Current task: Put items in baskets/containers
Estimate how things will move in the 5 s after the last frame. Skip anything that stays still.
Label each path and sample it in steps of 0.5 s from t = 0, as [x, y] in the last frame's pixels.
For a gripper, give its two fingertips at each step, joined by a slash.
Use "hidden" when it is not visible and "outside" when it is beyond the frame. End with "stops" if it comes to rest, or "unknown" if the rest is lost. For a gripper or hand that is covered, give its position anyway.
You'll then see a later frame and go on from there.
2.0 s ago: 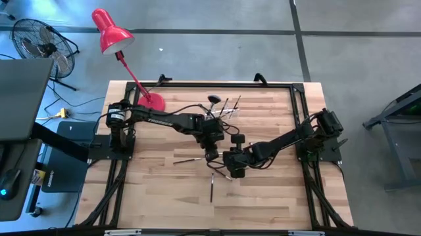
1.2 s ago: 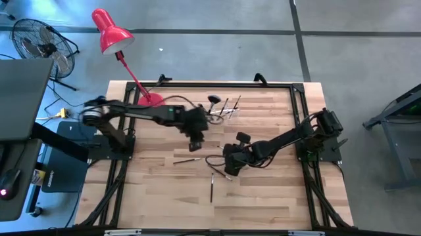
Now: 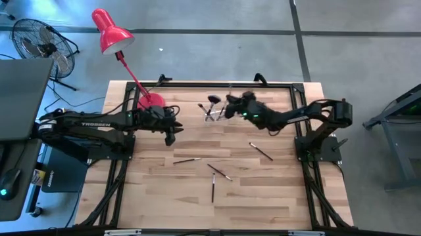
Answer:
robot's left gripper: [183, 126]/[184, 129] [183, 119]/[184, 122] [183, 118]/[185, 121] [183, 118]/[185, 121] [183, 118]/[185, 122] [183, 118]/[185, 121] [185, 126]/[186, 129] [192, 144]/[193, 148] [188, 157]/[189, 161] [186, 158]/[186, 163] [183, 161]/[183, 163]
robot's right gripper: [226, 96]/[227, 96] [230, 89]/[230, 88] [229, 94]/[230, 94] [229, 93]/[230, 93] [230, 89]/[231, 88] [234, 109]/[234, 109] [240, 137]/[241, 137] [243, 146]/[243, 146] stops

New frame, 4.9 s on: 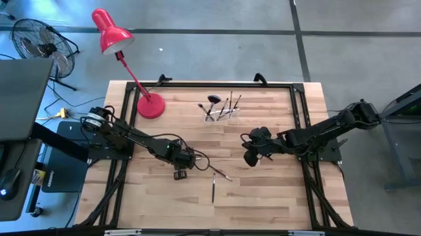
slim black makeup brush: [187, 161] [191, 160] [201, 159] [200, 160] [199, 161] [199, 161] [201, 161] [207, 160] [210, 160] stops
robot's left gripper: [183, 160]/[183, 163] [190, 161]/[190, 162] [200, 158]/[200, 158] [196, 159]/[196, 159] [194, 163]/[194, 163] [194, 163]/[194, 163] [195, 163]/[195, 163] [199, 162]/[199, 162] [203, 159]/[204, 160] [200, 157]/[201, 161] [200, 163]/[201, 168]
robot's right gripper: [242, 145]/[242, 145] [240, 146]/[240, 146] [230, 160]/[231, 157] [217, 163]/[217, 157] [213, 160]/[213, 155] [212, 161]/[211, 156] [213, 162]/[213, 161] [217, 159]/[217, 159] stops

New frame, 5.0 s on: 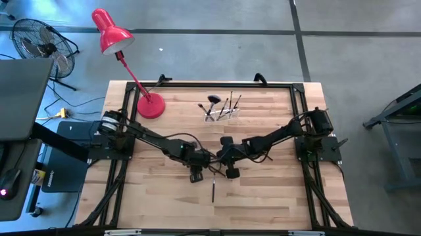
slim black makeup brush: [211, 161] [211, 161] [211, 156] [208, 151] [205, 132] [212, 107] [235, 104] [234, 97] [231, 98] [229, 98] [227, 100]
robot's left gripper: [200, 163]/[201, 168] [201, 163]/[201, 164] [200, 163]/[200, 163] [201, 155]/[201, 155] [205, 139]/[205, 139] [212, 110]/[212, 110] [232, 107]/[232, 107] [231, 100]/[231, 100] [221, 99]/[221, 99] [224, 103]/[224, 103] [224, 103]/[225, 104]
robot's right gripper: [218, 161]/[218, 161] [217, 161]/[217, 161] [218, 159]/[218, 159] [229, 155]/[229, 153] [239, 162]/[239, 162] [240, 154]/[240, 154] [239, 149]/[239, 149] [240, 147]/[240, 147] stops

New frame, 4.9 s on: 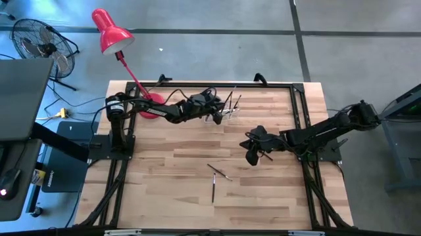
slim black makeup brush: [228, 99] [226, 102] [224, 105] [223, 108] stops
robot's left gripper: [224, 103]/[225, 104] [224, 103]/[226, 105] [230, 100]/[231, 102] [224, 107]/[226, 110] [202, 142]/[204, 144] [196, 155]/[197, 157] [191, 144]/[191, 144] [191, 146]/[191, 147] stops
robot's right gripper: [240, 145]/[240, 145] [240, 145]/[240, 145] [240, 145]/[240, 145] [239, 146]/[239, 146] [239, 146]/[239, 146] [235, 140]/[235, 140] [246, 137]/[247, 137] [257, 146]/[259, 143] [253, 148]/[256, 145] [253, 149]/[256, 146] [255, 149]/[255, 148]

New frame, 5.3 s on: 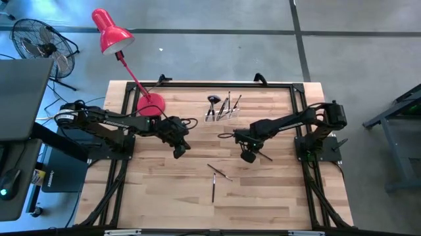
black makeup brush with silver ferrule: [261, 153] [261, 150] [262, 148] [262, 147] [262, 147] [262, 147] [252, 150] [236, 153] [232, 154] stops
robot's left gripper: [191, 149]/[191, 149] [191, 149]/[191, 149] [191, 149]/[191, 149] [192, 147]/[192, 147] [192, 147]/[192, 147] [192, 147]/[192, 148] [193, 145]/[193, 145] [201, 143]/[201, 144] [206, 143]/[206, 147] [217, 147]/[217, 152] [221, 147]/[220, 152]
robot's right gripper: [255, 149]/[255, 149] [253, 145]/[253, 145] [253, 139]/[253, 139] [254, 140]/[256, 137] [257, 145]/[259, 142] [261, 146]/[262, 143] [254, 148]/[255, 147] [231, 151]/[231, 151] [232, 151]/[232, 151] [240, 151]/[240, 151] [241, 153]/[242, 153]

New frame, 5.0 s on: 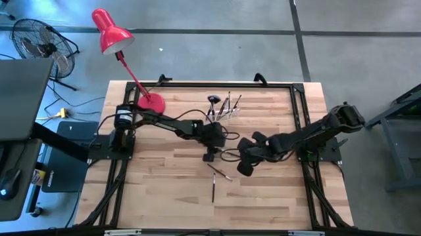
robot's left gripper: [222, 147]/[221, 152] [222, 148]/[221, 153] [218, 151]/[217, 153] [215, 153]/[215, 153] [216, 153]/[216, 153] [217, 152]/[217, 152] [216, 151]/[216, 151] [217, 151]/[217, 151] [217, 151]/[217, 151] [222, 151]/[222, 151] [221, 150]/[221, 150]
robot's right gripper: [241, 153]/[242, 153] [242, 153]/[242, 152] [241, 151]/[242, 151] [241, 148]/[241, 147] [238, 152]/[239, 147] [235, 158]/[237, 151] [231, 157]/[234, 150] [232, 157]/[234, 149] [236, 158]/[236, 150] [236, 155]/[237, 147] [234, 155]/[234, 150]

